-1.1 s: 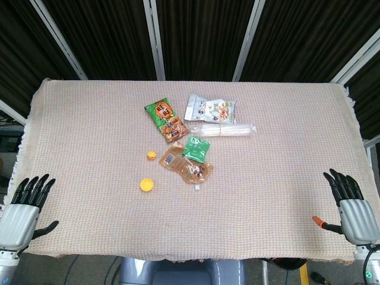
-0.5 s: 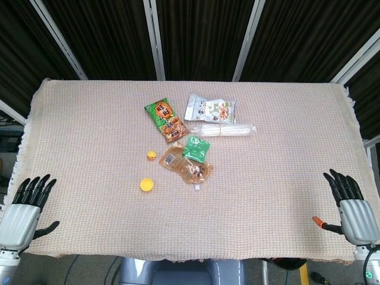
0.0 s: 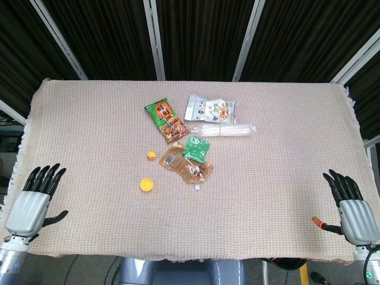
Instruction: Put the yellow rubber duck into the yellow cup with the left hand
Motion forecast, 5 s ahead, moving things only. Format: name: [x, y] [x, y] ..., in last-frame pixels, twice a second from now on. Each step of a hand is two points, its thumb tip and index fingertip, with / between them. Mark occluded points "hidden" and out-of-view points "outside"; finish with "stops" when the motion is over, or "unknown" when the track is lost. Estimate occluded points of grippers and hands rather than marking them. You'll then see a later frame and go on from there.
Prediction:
yellow rubber duck: [151, 156] [151, 156] [151, 156] [151, 156] [151, 156] [153, 156] [147, 165] [134, 180] [138, 182] [145, 183] [147, 185]
left robot hand: [67, 211]/[65, 169] [99, 182]/[102, 148] [131, 163]/[135, 140] [145, 162]/[149, 141] [148, 162]/[152, 144] [151, 162]/[154, 145] [144, 171]/[147, 155] [131, 186]/[135, 170] [135, 188]/[139, 173] [142, 188]/[147, 175] [143, 189]/[151, 169]

